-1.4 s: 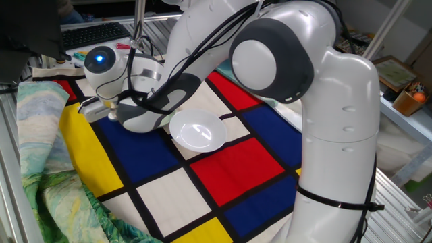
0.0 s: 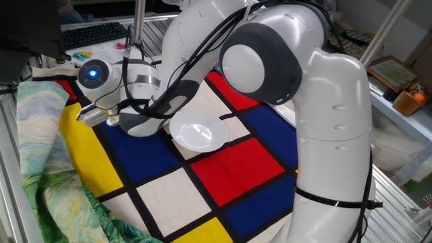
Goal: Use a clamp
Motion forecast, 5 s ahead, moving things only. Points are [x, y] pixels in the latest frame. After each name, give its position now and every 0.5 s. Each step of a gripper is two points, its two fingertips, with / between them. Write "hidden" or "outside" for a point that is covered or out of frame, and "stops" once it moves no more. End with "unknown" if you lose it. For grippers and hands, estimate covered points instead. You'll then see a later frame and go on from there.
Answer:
gripper: [125, 115]/[123, 117] [126, 115]/[123, 116] [126, 115]/[123, 116] [126, 115]/[123, 116] [136, 110]/[112, 121] [137, 110]/[112, 119] [143, 109]/[116, 117] [144, 109]/[117, 117] [144, 109]/[117, 117] [147, 109]/[120, 116] [147, 112]/[147, 112]

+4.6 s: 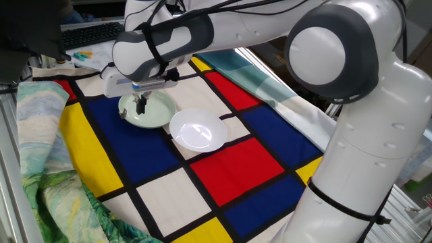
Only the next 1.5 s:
gripper: [147, 109]/[121, 116] [148, 112]/[148, 112] [163, 109]/[163, 109] [182, 105]/[182, 105]

